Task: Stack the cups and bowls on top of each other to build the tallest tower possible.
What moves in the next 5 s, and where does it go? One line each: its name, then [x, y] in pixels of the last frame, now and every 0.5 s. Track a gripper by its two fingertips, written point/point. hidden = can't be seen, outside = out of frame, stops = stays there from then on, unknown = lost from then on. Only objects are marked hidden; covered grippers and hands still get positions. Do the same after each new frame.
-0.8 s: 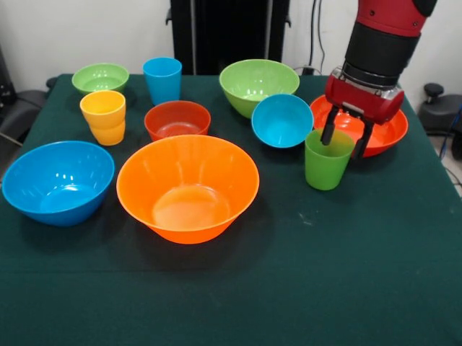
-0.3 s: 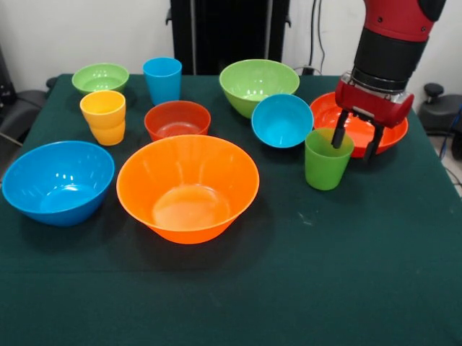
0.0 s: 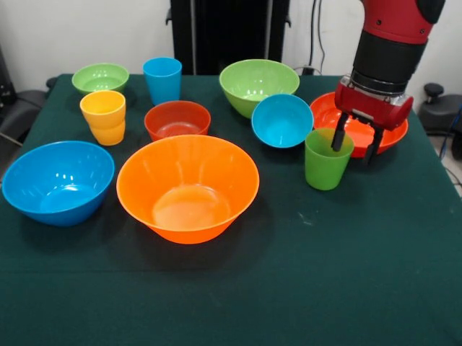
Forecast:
green plastic cup: [328, 159] [328, 159] [328, 159] [327, 160] [325, 156] [340, 118] [335, 80] [280, 40] [201, 30] [176, 48] [184, 70]
gripper: [363, 164]/[340, 153] [361, 163]/[338, 152] [355, 168]/[332, 157] [354, 181]/[333, 171] [342, 169]/[342, 169] [362, 128]/[362, 128] [361, 79]/[361, 79] [317, 27]/[317, 27] [212, 17]/[212, 17] [188, 43]/[188, 43] [202, 63]/[202, 63]

